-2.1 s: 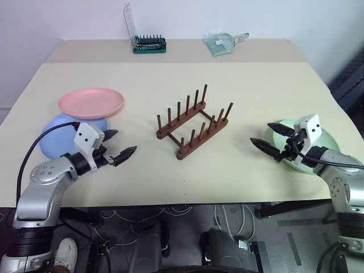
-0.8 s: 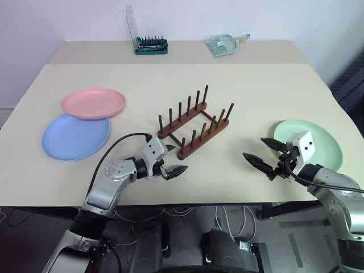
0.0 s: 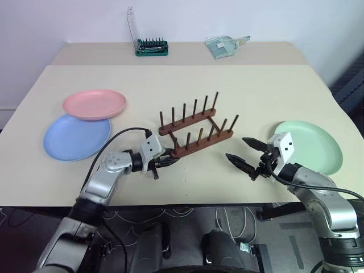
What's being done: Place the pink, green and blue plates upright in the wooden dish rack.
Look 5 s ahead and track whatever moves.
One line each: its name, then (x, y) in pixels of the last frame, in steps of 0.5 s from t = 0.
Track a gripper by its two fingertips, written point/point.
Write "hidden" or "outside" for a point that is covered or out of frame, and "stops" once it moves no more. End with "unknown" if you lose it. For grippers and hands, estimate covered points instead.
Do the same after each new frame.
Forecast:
wooden dish rack: (197, 127) (222, 134) (222, 134) (221, 130) (219, 123) (218, 117) stops
pink plate: (93, 104) (93, 104) (93, 104) (93, 104) (93, 104) (93, 104) (93, 104) (93, 104) (96, 105) (98, 105) (100, 95)
left gripper: (176, 151)/(180, 158) (192, 148)/(195, 158) (176, 147)/(180, 160) (179, 150)/(181, 157) (186, 144)/(189, 148) (186, 137)/(188, 140) (152, 122)/(161, 127) (70, 77)/(100, 79) (71, 89)/(91, 90) (71, 102)/(81, 101) (70, 101)/(72, 101)
right gripper: (242, 138)/(225, 154) (255, 153)/(234, 165) (255, 154)/(241, 164) (250, 153)/(246, 156) (248, 144)/(245, 146) (246, 139)/(245, 140) (248, 144)/(247, 147) (242, 144)/(241, 147) (234, 147)/(233, 149) (227, 150)/(226, 152) (220, 147)/(219, 150)

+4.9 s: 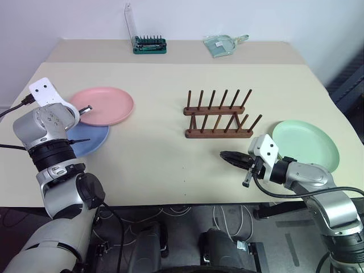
pink plate: (101, 106) (113, 59) (181, 42) (208, 44) (236, 35) (264, 27) (254, 62) (257, 75) (259, 88) (257, 97) (257, 97)
left gripper: (72, 111)/(74, 110) (78, 61)/(82, 63) (139, 28)/(143, 27) (151, 23)/(157, 22) (106, 15)/(122, 8) (99, 38)/(121, 32) (153, 112)/(166, 127) (159, 123)/(171, 139) (166, 134)/(176, 151) (167, 134)/(177, 151) (169, 134)/(178, 151)
right gripper: (221, 152)/(220, 154) (214, 122)/(212, 129) (195, 77)/(190, 95) (192, 82)/(192, 85) (216, 72)/(216, 76) (246, 58)/(243, 61) (256, 75)/(252, 77) (262, 79)/(259, 80) (269, 82)/(266, 83) (313, 65)/(295, 67) (303, 140)/(283, 154)

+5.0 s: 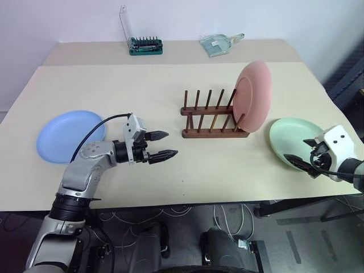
green plate: (307, 147) (305, 143) (351, 43) (229, 22) (227, 58) (228, 78) (229, 94) stops
left gripper: (169, 134)/(178, 151) (169, 137)/(179, 155) (169, 136)/(179, 154) (160, 129)/(171, 145) (158, 130)/(169, 147) (159, 130)/(169, 146) (158, 126)/(169, 143) (159, 126)/(170, 143) (123, 95)/(143, 105) (13, 113)/(35, 112) (48, 142)/(51, 135)
right gripper: (303, 140)/(283, 154) (283, 151)/(279, 154) (320, 65)/(315, 68) (236, 23)/(225, 27) (234, 45)/(229, 46) (233, 63)/(229, 63) (234, 63)/(229, 63) (237, 60)/(230, 59) (233, 32)/(205, 60) (189, 72)/(174, 105) (185, 75)/(171, 107)

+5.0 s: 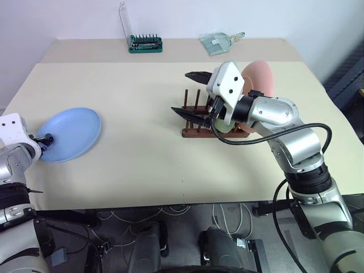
green plate: (229, 97) (229, 97) (229, 97) (229, 97) (229, 97) (229, 97) (229, 97) (230, 97) (232, 97) (234, 97) (241, 99)
blue plate: (68, 134) (90, 121) (125, 93) (146, 70) (168, 47) (178, 30) (185, 7) (191, 34) (196, 60) (200, 85) (200, 97)
left gripper: (48, 142)/(51, 135) (58, 123)/(61, 125) (90, 84)/(94, 85) (108, 55)/(111, 55) (125, 26)/(129, 26) (110, 50)/(127, 54) (90, 80)/(117, 89) (110, 96)/(133, 108) (130, 111)/(148, 128) (146, 123)/(161, 143) (146, 123)/(161, 143)
right gripper: (185, 75)/(171, 107) (188, 76)/(173, 108) (183, 80)/(174, 105) (177, 86)/(174, 101) (172, 92)/(174, 97) (175, 68)/(172, 73) (177, 38)/(169, 43) (187, 53)/(180, 56) (196, 68)/(190, 70) (203, 82)/(198, 82) (209, 78)/(193, 78)

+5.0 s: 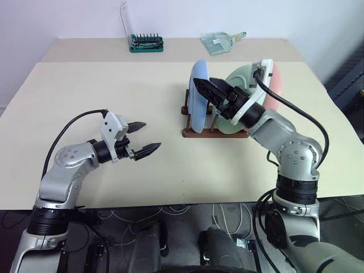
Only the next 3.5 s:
green plate: (241, 99) (245, 101) (241, 100) (239, 99) (236, 98) (230, 97) stops
left gripper: (146, 123)/(161, 143) (148, 125)/(163, 144) (166, 124)/(177, 146) (166, 126)/(178, 148) (167, 128)/(179, 149) (166, 127)/(178, 148) (147, 127)/(161, 145) (120, 129)/(136, 144)
right gripper: (209, 78)/(193, 78) (234, 49)/(213, 65) (270, 113)/(267, 117) (257, 112)/(255, 115) (246, 111)/(245, 114) (247, 109)/(245, 112) (263, 121)/(261, 124) (278, 143)/(276, 146)

